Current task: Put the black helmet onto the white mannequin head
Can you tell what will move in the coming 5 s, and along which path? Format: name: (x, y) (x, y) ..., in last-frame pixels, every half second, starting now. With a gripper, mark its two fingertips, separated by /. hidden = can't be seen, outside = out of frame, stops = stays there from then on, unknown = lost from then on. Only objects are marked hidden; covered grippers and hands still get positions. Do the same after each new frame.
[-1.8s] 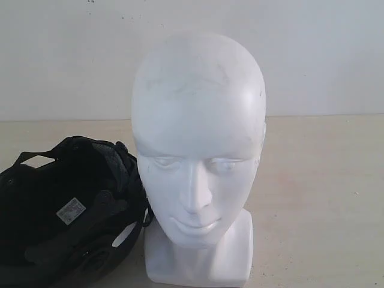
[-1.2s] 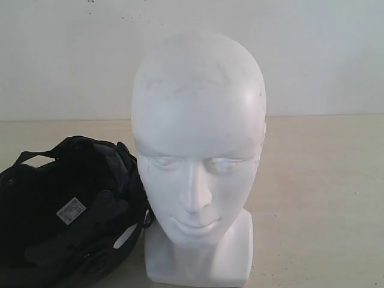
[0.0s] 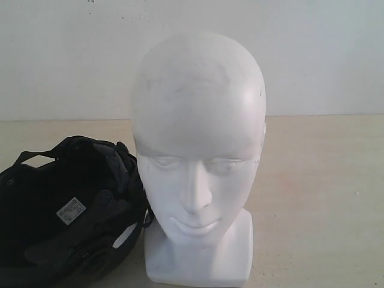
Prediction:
black helmet with tinted visor: (65, 212) (65, 212) (65, 212) (65, 212) (65, 212) (65, 212) (63, 211) (57, 211) (31, 193) (3, 174) hidden
left gripper: outside outside outside (63, 231)/(54, 273) (75, 231)/(75, 273) (84, 231)/(87, 273) (87, 237)/(93, 270) (73, 226)/(79, 253) (37, 212)/(43, 246) (0, 198)/(6, 240) outside

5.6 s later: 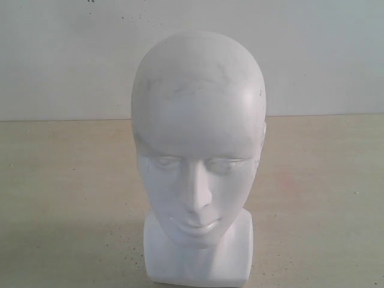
black helmet with tinted visor: hidden hidden hidden hidden (240, 0) (261, 0) (267, 0) (255, 12) (249, 37) (246, 35) (225, 33)
left gripper: outside outside outside outside outside outside outside (153, 0)/(168, 0) (142, 0)/(154, 11) (138, 0)/(151, 9) (118, 0)/(132, 11)

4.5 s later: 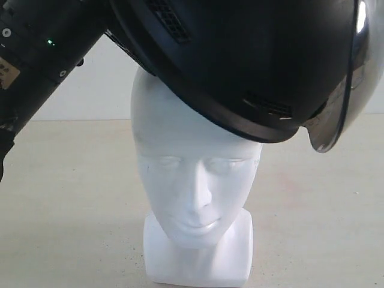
black helmet with tinted visor: (246, 35) (225, 33) (212, 40) (208, 41) (203, 40) (202, 63) (201, 85) (201, 96) (201, 99) stops
left gripper: (138, 0)/(151, 9) (118, 0)/(132, 11) (107, 0)/(119, 22) (101, 0)/(114, 23) (100, 0)/(112, 25) (105, 1)/(118, 44) (109, 17)/(120, 69) (106, 41)/(116, 94) (104, 50)/(114, 102) stops

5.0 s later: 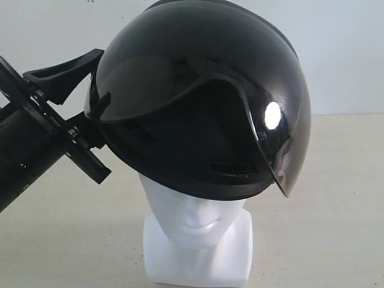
black helmet with tinted visor: (201, 99) (204, 99) (198, 88) (193, 83) stops
left gripper: (104, 51)/(114, 103) (103, 64)/(117, 114) (100, 99)/(117, 138) (94, 95)/(116, 141) (86, 95)/(112, 146) (69, 113)/(92, 161) (49, 121)/(65, 157) (25, 109)/(32, 118) outside outside outside

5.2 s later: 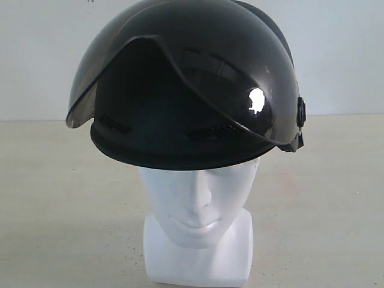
black helmet with tinted visor: (191, 82) (191, 82) (191, 82) (191, 82) (191, 82) (191, 82) (191, 82) (194, 82) (192, 83) (192, 86) (195, 93)
left gripper: outside outside outside outside outside (87, 0)/(84, 7) (120, 6)/(117, 21) (124, 14)/(120, 29) (123, 14)/(119, 31) (120, 19)/(116, 37) (117, 34)/(113, 52)
right gripper: outside outside outside outside outside outside (267, 0)/(269, 0) (250, 0)/(253, 8) (253, 1)/(255, 16) (253, 4)/(256, 25) (250, 26)/(253, 50)

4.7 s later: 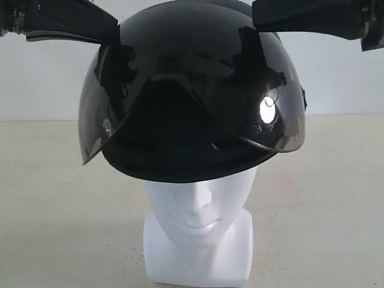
black helmet with tinted visor: (193, 89) (196, 97) (197, 104) (197, 108) (197, 113) (192, 117) (195, 121) (198, 123) stops
left gripper: (118, 23)/(114, 42) (116, 43)/(112, 60) (114, 67)/(110, 84) (112, 93)/(107, 111) (110, 119)/(105, 137) (101, 116)/(95, 136) (81, 97)/(75, 120) (57, 101)/(50, 127) (37, 182)/(29, 216) outside outside
right gripper: (253, 5)/(255, 29) (247, 44)/(251, 69) (248, 75)/(253, 99) (253, 100)/(259, 122) (258, 124)/(265, 145) (270, 133)/(276, 153) (302, 111)/(307, 130) (349, 95)/(353, 117) outside outside outside

